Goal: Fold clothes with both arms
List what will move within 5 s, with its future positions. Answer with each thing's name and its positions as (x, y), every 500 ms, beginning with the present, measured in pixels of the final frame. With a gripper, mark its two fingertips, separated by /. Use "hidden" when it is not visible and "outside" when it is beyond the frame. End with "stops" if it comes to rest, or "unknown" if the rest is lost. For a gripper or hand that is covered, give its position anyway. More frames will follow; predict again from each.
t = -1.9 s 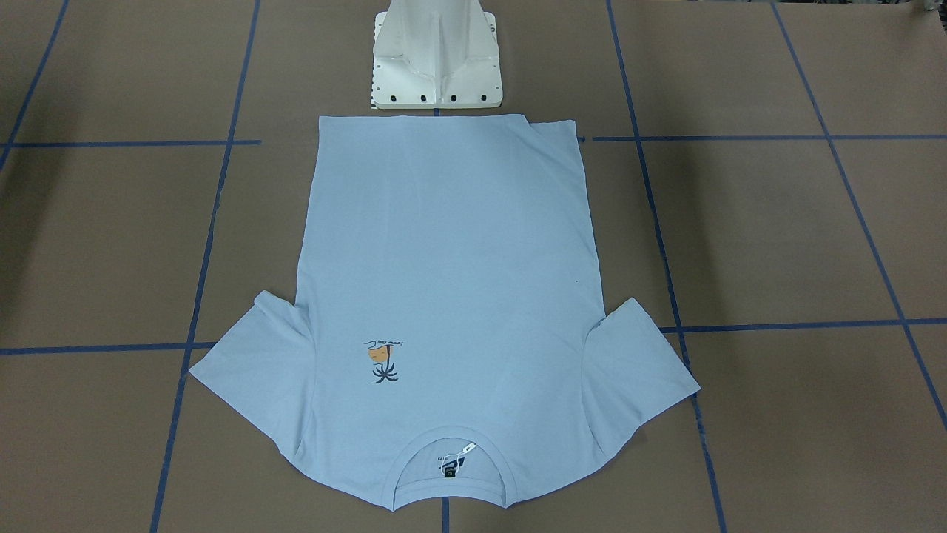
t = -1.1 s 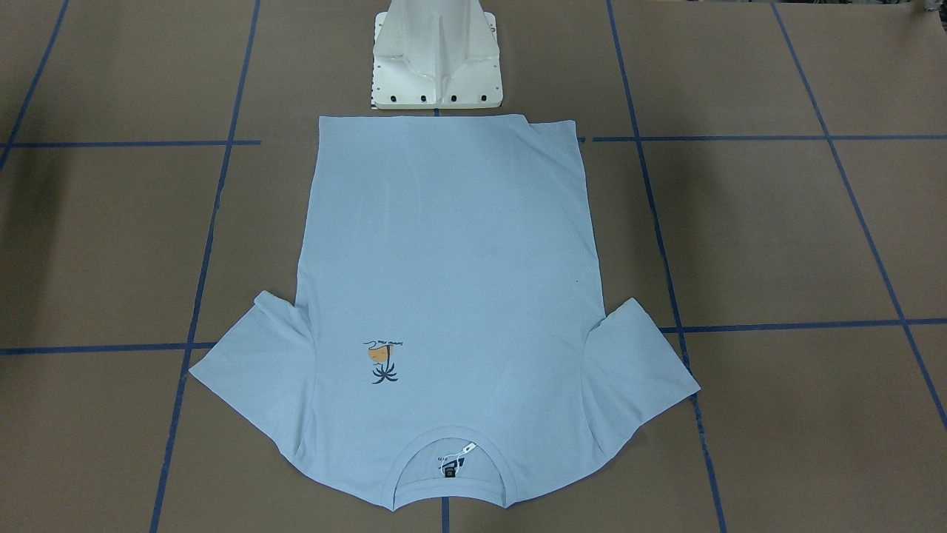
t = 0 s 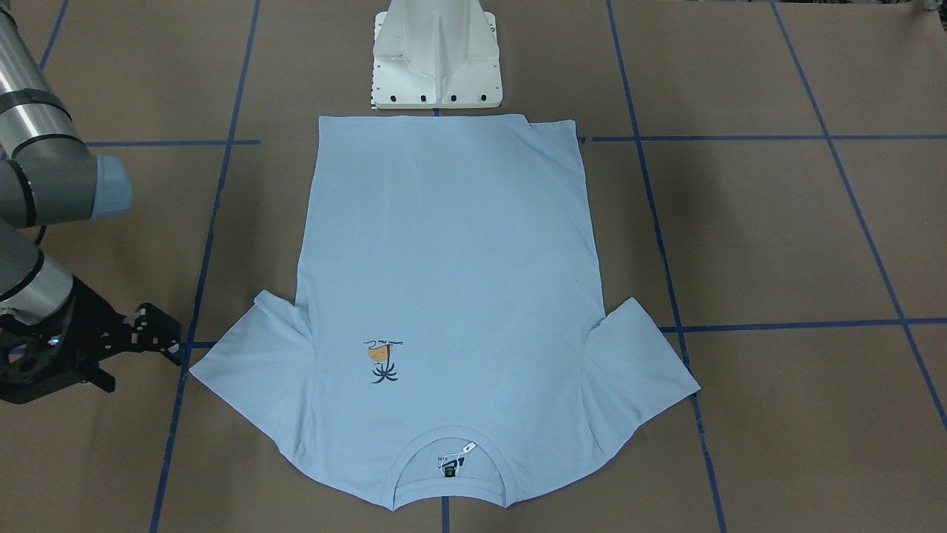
robot's left gripper: outside outside outside outside outside outside outside outside outside outside/(930, 264) (828, 318)/(770, 310)
robot's right gripper: (176, 361)/(112, 386) (225, 353)/(167, 375) (227, 358)/(170, 378) (228, 360)/(174, 377) (221, 367)/(191, 377) (213, 372)/(212, 372) (256, 362)/(256, 362) (356, 347)/(355, 348) (394, 404)/(390, 405) (425, 369)/(374, 382) (390, 290)/(326, 301)

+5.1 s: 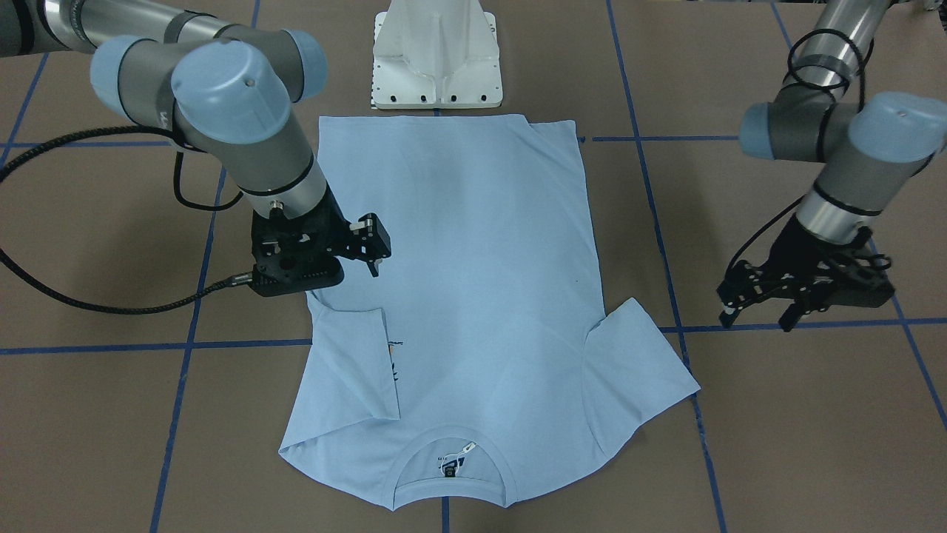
robot's left gripper: (787, 328)/(731, 324) (728, 360)/(677, 365) (721, 379)/(671, 385) (712, 383)/(665, 388) (711, 383)/(670, 388) (705, 387)/(675, 391) (686, 391)/(685, 391) (642, 377)/(641, 377) (515, 370)/(515, 370) (512, 395)/(497, 400) (535, 361)/(483, 372)
robot's right gripper: (377, 274)/(312, 286) (360, 257)/(296, 268) (361, 256)/(297, 267) (361, 256)/(298, 267) (362, 256)/(299, 267) (361, 257)/(298, 268) (357, 259)/(295, 270) (354, 260)/(292, 270) (346, 267)/(285, 277) stops

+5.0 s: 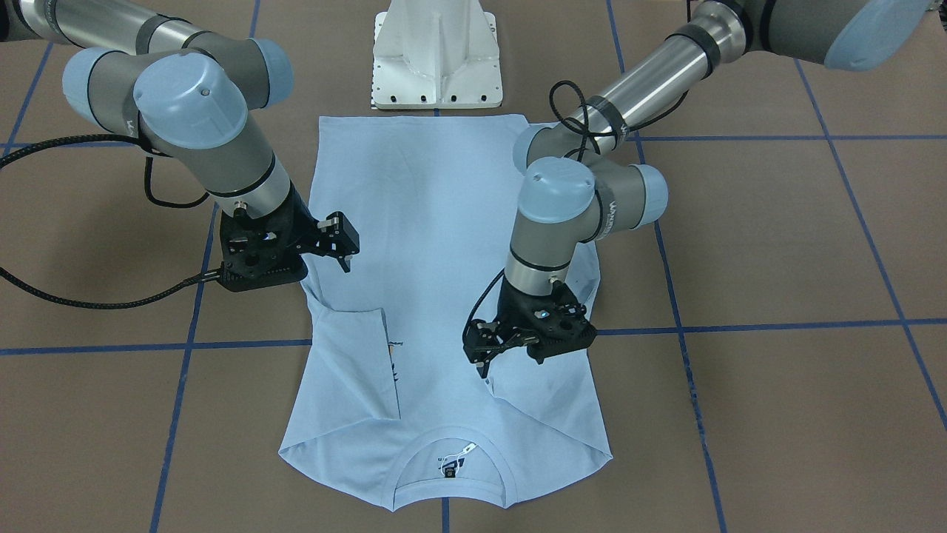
robot's left gripper: (533, 363)/(481, 375) (592, 300)/(541, 305) (636, 216)/(586, 215) (639, 190)/(588, 188) (637, 189)/(586, 187) (635, 187)/(583, 184) (634, 187)/(583, 185) (635, 189)/(583, 187) (636, 189)/(585, 187) (615, 158)/(570, 162) (595, 132)/(555, 141)
robot's right gripper: (346, 267)/(284, 278) (354, 219)/(297, 226) (358, 156)/(310, 159) (350, 129)/(306, 129) (346, 123)/(302, 121) (345, 122)/(308, 121) (335, 123)/(324, 122) (332, 122)/(328, 122) (331, 121)/(330, 120) stops

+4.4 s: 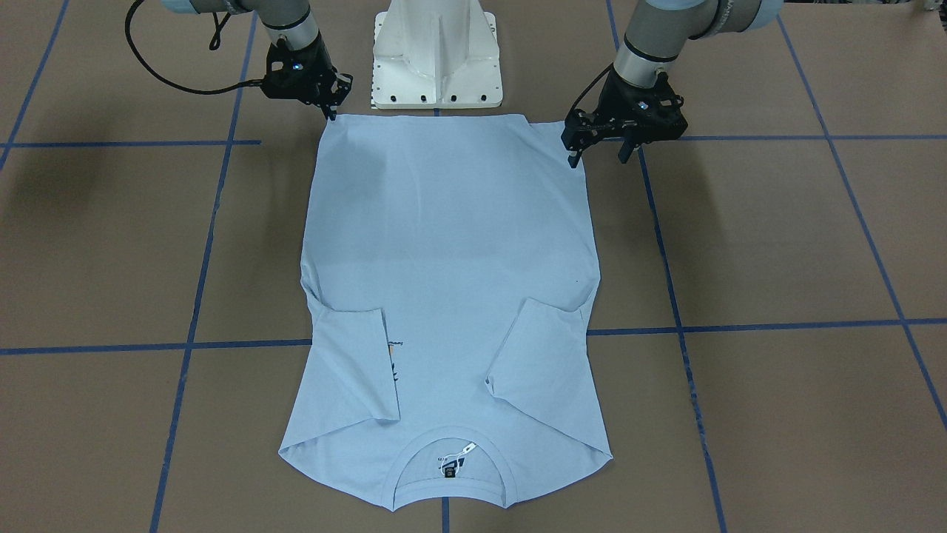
light blue T-shirt: (448, 309) (448, 309) (448, 309) (448, 309) (448, 309) (448, 309) (450, 305) (457, 284) (449, 238) (443, 214) (446, 231)
robot's left gripper: (620, 164)/(573, 167) (597, 133)/(556, 143) (590, 129)/(554, 140) (584, 127)/(555, 137) (579, 129)/(558, 136) (569, 131)/(565, 132) (569, 120)/(567, 121) (563, 94)/(562, 94) (549, 54)/(548, 54) (546, 21)/(545, 21) (551, 44)/(550, 45)
robot's right gripper: (333, 119)/(332, 119) (335, 116)/(334, 116) (335, 116)/(334, 116) (335, 117)/(334, 117) (334, 117)/(333, 117) (334, 118)/(332, 118) (330, 117)/(329, 117) (318, 93)/(317, 93) (296, 50)/(295, 50) (285, 31)/(284, 31) (298, 88)/(297, 88)

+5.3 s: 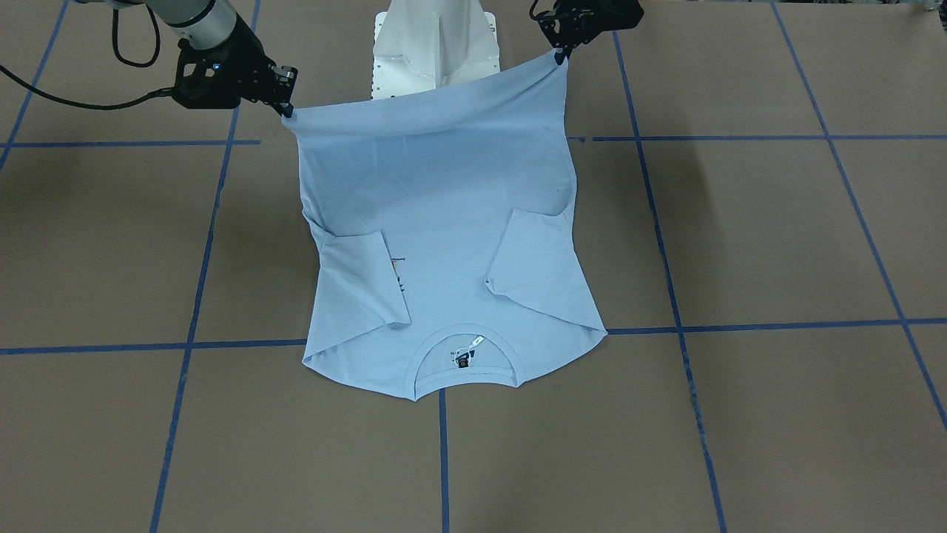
light blue T-shirt: (447, 240) (448, 259) (449, 275) (449, 281) (450, 288) stops
robot's left gripper: (560, 65)/(559, 65) (561, 120)/(560, 121) (591, 186)/(589, 186) (603, 223)/(601, 223) (611, 261)/(610, 262) (612, 275)/(611, 276) (606, 293)/(604, 294) (614, 291)/(585, 303) (611, 273)/(562, 293) (589, 250)/(542, 270) (583, 243)/(537, 264)
robot's right gripper: (290, 115)/(289, 115) (292, 169)/(290, 169) (298, 224)/(297, 224) (292, 287)/(290, 287) (281, 329)/(279, 329) (285, 347)/(284, 347) (298, 342)/(296, 341) (315, 339)/(289, 336) (332, 298)/(279, 297) (317, 229)/(268, 231) (325, 217)/(282, 219)

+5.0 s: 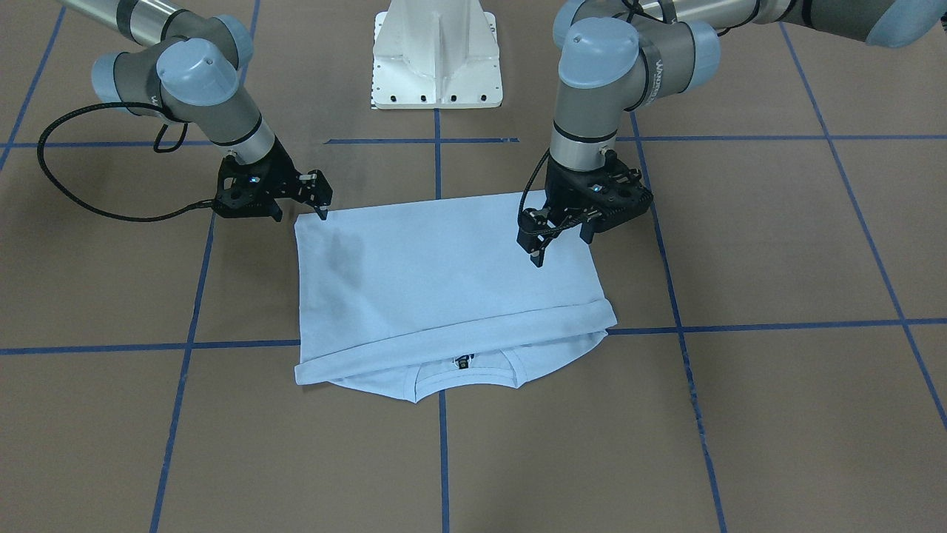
light blue T-shirt: (450, 290) (450, 290) (450, 290) (450, 290) (436, 279) (401, 246) (367, 202) (360, 194) stops
robot's left gripper: (583, 243)/(537, 264) (583, 243)/(537, 263) (583, 243)/(537, 263) (581, 242)/(535, 262) (580, 242)/(534, 261) (576, 238)/(530, 258) (573, 238)/(527, 257) (566, 230)/(519, 247) (536, 176)/(496, 193) (516, 137)/(483, 158) (517, 141)/(487, 161)
robot's right gripper: (325, 217)/(281, 219) (327, 221)/(289, 223) (324, 223)/(293, 224) (308, 226)/(305, 226) (300, 212)/(299, 212) (274, 149)/(273, 149) (270, 91)/(269, 91) (288, 69)/(267, 71) (316, 93)/(271, 101) (318, 111)/(272, 121) (318, 113)/(272, 123)

